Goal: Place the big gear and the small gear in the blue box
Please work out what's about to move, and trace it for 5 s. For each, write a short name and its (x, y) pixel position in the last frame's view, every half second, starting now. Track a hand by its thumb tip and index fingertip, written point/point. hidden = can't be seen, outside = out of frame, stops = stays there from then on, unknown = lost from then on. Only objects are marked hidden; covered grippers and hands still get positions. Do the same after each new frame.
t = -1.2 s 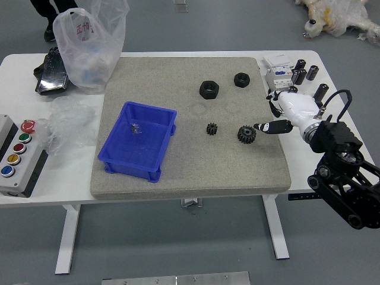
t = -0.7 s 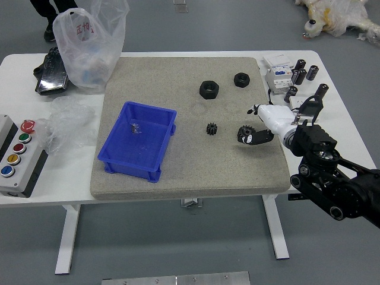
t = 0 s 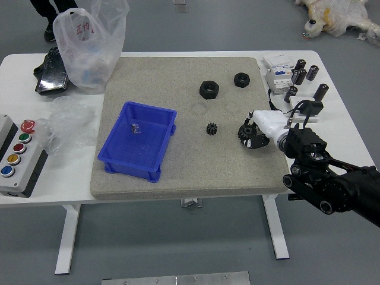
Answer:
big black gear: (247, 134) (208, 121) (132, 135) (125, 156) (110, 163) stops
small black gear: (212, 129) hidden hidden hidden (212, 129) (212, 129) (212, 129) (213, 130) (183, 123) (144, 134) (136, 157)
blue plastic box: (138, 141) (138, 141) (138, 141) (138, 141) (128, 145) stops
white and black robot hand: (245, 142)/(246, 123) (206, 131)/(204, 110) (134, 150)/(125, 124) (128, 147)/(113, 109) (150, 110)/(154, 68) (196, 122)/(204, 95) (203, 135)/(208, 115) (211, 138)/(211, 122) (184, 131)/(181, 116) (146, 144)/(139, 127) (132, 144)/(123, 117)

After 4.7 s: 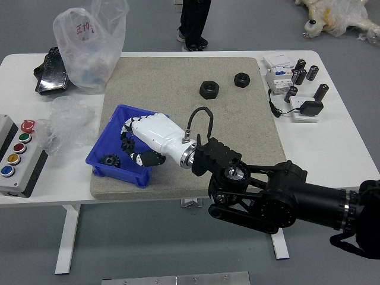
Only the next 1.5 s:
small black gear: (128, 145) (141, 166) stops
white and black robot hand: (131, 154)/(122, 138) (134, 137)/(123, 103) (212, 103)/(207, 77) (274, 89)/(263, 67)

